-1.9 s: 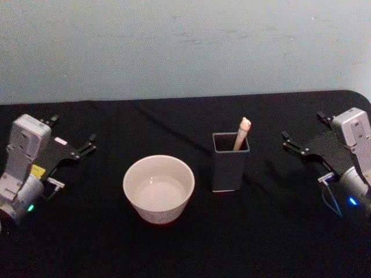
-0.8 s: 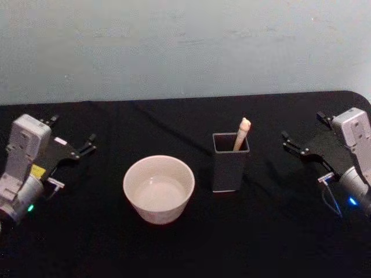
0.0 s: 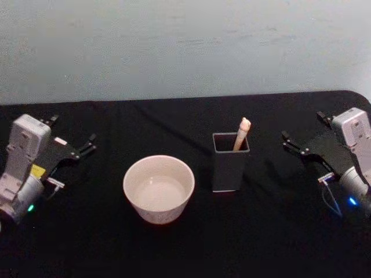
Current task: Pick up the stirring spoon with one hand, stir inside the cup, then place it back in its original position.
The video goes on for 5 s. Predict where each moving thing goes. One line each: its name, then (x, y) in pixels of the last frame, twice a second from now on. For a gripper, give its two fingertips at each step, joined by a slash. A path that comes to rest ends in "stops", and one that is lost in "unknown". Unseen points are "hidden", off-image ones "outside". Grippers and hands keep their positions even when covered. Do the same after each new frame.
metal spoon with cream handle: (236, 148) (236, 148) (236, 148) (236, 148) (236, 148) (236, 148) (236, 148) (236, 144) (237, 119) (216, 124) (190, 137)
robot's right gripper: (287, 134)/(320, 116) (285, 134)/(318, 116) (260, 144)/(289, 127) (234, 135)/(261, 120) (224, 130)/(252, 117) (227, 128)/(250, 117) (233, 125)/(244, 120) (235, 120)/(242, 116) (237, 90)/(244, 85) (228, 58)/(234, 53) (178, 93)/(184, 87)

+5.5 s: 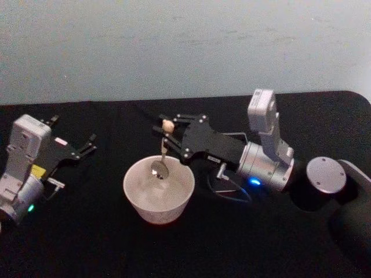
metal spoon with cream handle: (163, 151) (165, 157) (167, 164) (168, 172) (159, 175) (162, 175) (173, 173) (169, 185) (165, 170) (169, 164) (174, 172)
robot's right gripper: (157, 128)/(161, 120) (150, 144)/(154, 136) (155, 146)/(159, 138) (164, 161)/(167, 152) (149, 171)/(152, 162) (154, 142)/(158, 134) (167, 143)/(172, 135) (161, 168)/(165, 159) (149, 155)/(153, 146) (161, 139)/(166, 132) (170, 150)/(174, 142)

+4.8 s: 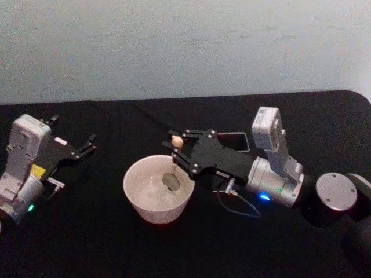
metal spoon with cream handle: (174, 164) (174, 184) (160, 177) (162, 162) (165, 162) (162, 171) (159, 180) (163, 164) (165, 154) (168, 147) (182, 120)
robot's right gripper: (166, 143)/(171, 136) (167, 166)/(171, 157) (150, 159)/(154, 150) (155, 139)/(160, 131) (165, 135)/(170, 128) (171, 157)/(175, 149) (152, 160)/(156, 152) (153, 137)/(158, 130) (160, 133)/(164, 126) (160, 128)/(165, 121) (178, 92)/(184, 84)

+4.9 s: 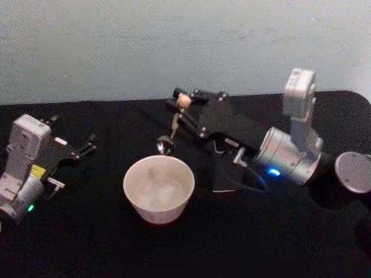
metal spoon with cream handle: (174, 126) (210, 96) (238, 103) (241, 116) (238, 128) (234, 140) (233, 148) (234, 149) stops
robot's right gripper: (173, 100)/(178, 92) (212, 69)/(218, 62) (240, 77)/(247, 70) (243, 88)/(249, 82) (237, 104)/(244, 100) (233, 119)/(239, 115) (232, 126)/(238, 122) (232, 130)/(239, 126) (231, 130)/(239, 125) (224, 132)/(245, 121) (223, 126)/(251, 110)

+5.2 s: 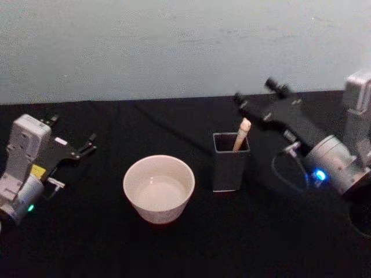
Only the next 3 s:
robot's right gripper: (240, 95)/(271, 81) (267, 109)/(301, 98) (257, 137)/(288, 126) stops

